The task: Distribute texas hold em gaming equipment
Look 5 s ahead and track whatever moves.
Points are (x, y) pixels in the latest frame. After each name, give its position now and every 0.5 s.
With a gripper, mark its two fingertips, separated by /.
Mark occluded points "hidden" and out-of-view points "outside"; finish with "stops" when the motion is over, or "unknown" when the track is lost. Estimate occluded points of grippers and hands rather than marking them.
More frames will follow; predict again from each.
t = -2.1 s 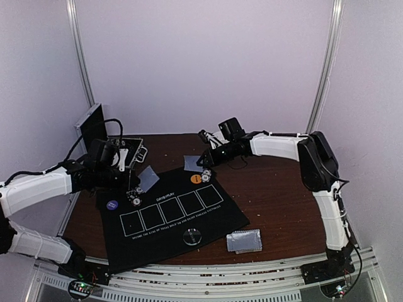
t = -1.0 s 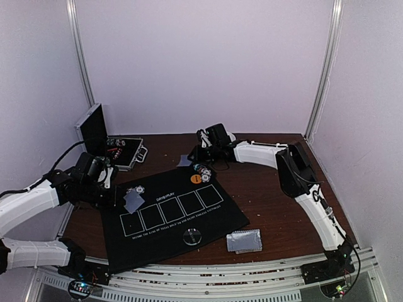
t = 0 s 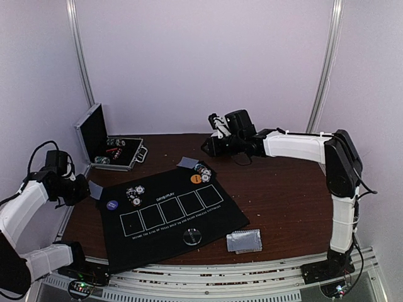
blue-backed playing card: (94, 190) (97, 200) (97, 203) stops
robot's left gripper: (90, 193)/(90, 193) (93, 204)/(93, 204) (91, 212)/(94, 209) (82, 205)/(92, 193) (168, 159)/(187, 173) (236, 207)/(233, 236) (233, 220)/(229, 247) (217, 233)/(217, 241) (228, 239)/(228, 245) (232, 235)/(232, 241) (224, 230)/(224, 242)
robot's right gripper: (202, 148)/(210, 146) (204, 157)/(212, 154) (207, 157)/(214, 154) (213, 160)/(222, 156) (244, 183)/(256, 180) (256, 216)/(269, 214) (261, 226)/(274, 225) (272, 232)/(275, 232) (261, 236)/(262, 236) (259, 237)/(260, 237) (267, 229)/(272, 229)

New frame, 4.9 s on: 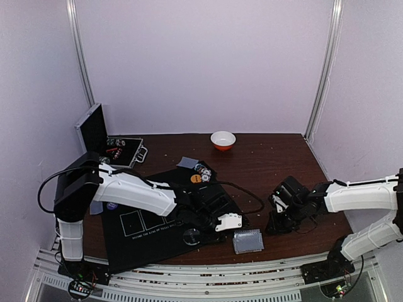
deck of blue-backed cards: (248, 242) (248, 242) (248, 242) (249, 241) (250, 241) (250, 241) (234, 222) (205, 186) (188, 184) (176, 184) (174, 186)
robot's left gripper: (225, 232)/(225, 242) (242, 220)/(240, 248) (246, 226)/(245, 253) (250, 227)/(249, 253) (247, 229)/(246, 255) (247, 235)/(246, 251) (234, 219)/(235, 234) (187, 186)/(194, 200) (168, 178)/(176, 192) (166, 180)/(173, 194) (165, 182)/(171, 197)
robot's right gripper: (266, 231)/(270, 231) (268, 218)/(280, 218) (266, 218)/(278, 219) (266, 218)/(278, 219) (266, 218)/(278, 218) (265, 219)/(277, 219) (259, 204)/(270, 205) (211, 168)/(220, 168) (180, 180)/(189, 178) (179, 184)/(186, 183) (183, 185)/(187, 184)

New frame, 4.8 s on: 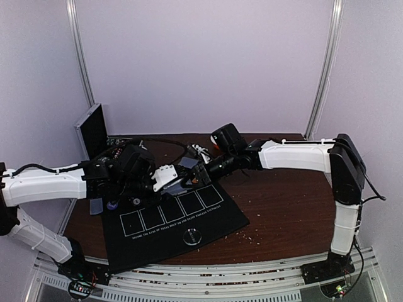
deck of blue-backed cards: (174, 186) (174, 186) (171, 185) (168, 183) (160, 175) (158, 172) stops
blue-backed playing card: (176, 185) (178, 184) (182, 182) (188, 143) (182, 154) (183, 154) (184, 156) (185, 161) hidden hidden hidden
robot's left gripper: (165, 182)/(172, 197) (164, 182)/(170, 197) (162, 182)/(168, 196) (160, 180)/(167, 194) (151, 173)/(159, 185) (148, 170)/(157, 182) (148, 170)/(157, 182) (148, 170)/(157, 182) (148, 167)/(157, 179) stops
robot's right gripper: (182, 186)/(187, 185) (186, 182)/(186, 182) (190, 180)/(190, 180) (196, 145)/(196, 145) (187, 154)/(187, 154) (188, 154)/(188, 154) (189, 157)/(190, 158) (190, 155)/(197, 159) (180, 131)/(197, 127) (162, 167)/(171, 165) (155, 167)/(164, 165)

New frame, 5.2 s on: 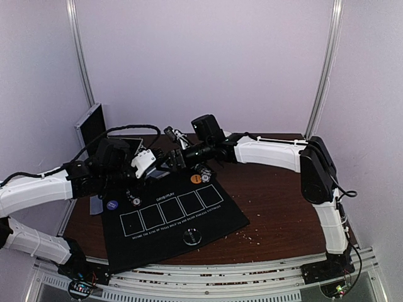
deck of blue-backed cards: (157, 172) (157, 172) (157, 172) (157, 172) (157, 172) (158, 173) (192, 195) (232, 223) (243, 245) stops
blue-backed playing card: hidden hidden (160, 169) (164, 167) (168, 159) (178, 142) (199, 140) (220, 145) (226, 148) (227, 154) (219, 175)
robot's left gripper: (149, 168)/(157, 180) (149, 169)/(156, 182) (148, 169)/(156, 181) (148, 169)/(156, 181) (148, 169)/(156, 181) (149, 170)/(157, 182) (176, 190)/(181, 204) (233, 220)/(232, 234) (244, 234)/(238, 255) (244, 208)/(238, 238) (192, 164)/(196, 179)
robot's right gripper: (157, 168)/(165, 167) (161, 168)/(166, 166) (164, 166)/(167, 165) (169, 164)/(170, 164) (172, 157)/(173, 157) (186, 134)/(186, 134) (195, 141)/(195, 141) (229, 143)/(229, 143) (233, 145)/(233, 145) (235, 147)/(235, 147) (222, 171)/(222, 171)

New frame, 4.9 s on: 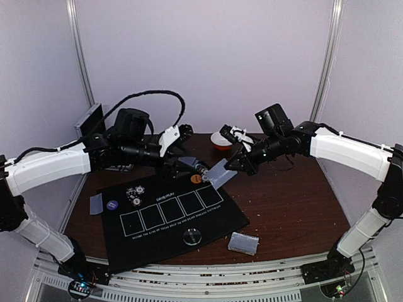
blue-backed playing card: (220, 174) (208, 183) (181, 171) (131, 173) (90, 191) (88, 196) (91, 198) (93, 199) (90, 187) (89, 193) (88, 197)
robot's left gripper: (191, 155)/(195, 172) (193, 179)/(195, 188) (189, 182)/(189, 182) (103, 177)/(103, 177) (82, 194)/(82, 194) (87, 202)/(88, 202) (89, 201)/(89, 201) (90, 202)/(90, 202) (88, 189)/(88, 189) (83, 195)/(83, 195) (86, 198)/(86, 198)
robot's right gripper: (225, 167)/(225, 167) (210, 179)/(210, 179) (204, 179)/(208, 167) (215, 177)/(227, 159) (223, 172)/(232, 156) (225, 173)/(233, 157) (226, 176)/(233, 161) (226, 177)/(233, 162) stops

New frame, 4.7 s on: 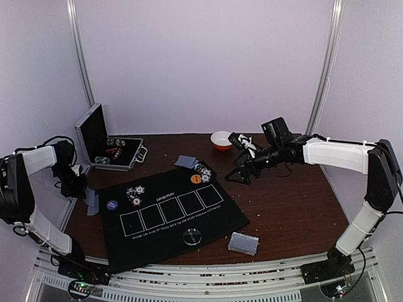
deck of blue-backed cards: (243, 244) (243, 244) (243, 244) (243, 244) (243, 244) (243, 244) (243, 244) (243, 244) (245, 244) (234, 231) (179, 182)
robot's left gripper: (85, 197)/(85, 197) (86, 199)/(86, 199) (82, 200)/(89, 199) (75, 196)/(88, 193) (158, 155)/(173, 175) (244, 227)/(235, 254) (246, 231)/(237, 257) (246, 235)/(239, 257) (245, 240)/(240, 253) (234, 224)/(232, 237) (169, 180)/(174, 194)
robot's right gripper: (226, 178)/(233, 164) (226, 178)/(233, 164) (226, 178)/(233, 164) (226, 174)/(234, 161) (247, 144)/(264, 136) (259, 157)/(278, 154) (261, 160)/(279, 159) (261, 161)/(279, 160) (261, 162)/(279, 160) (260, 157)/(277, 156) (208, 159)/(219, 161)

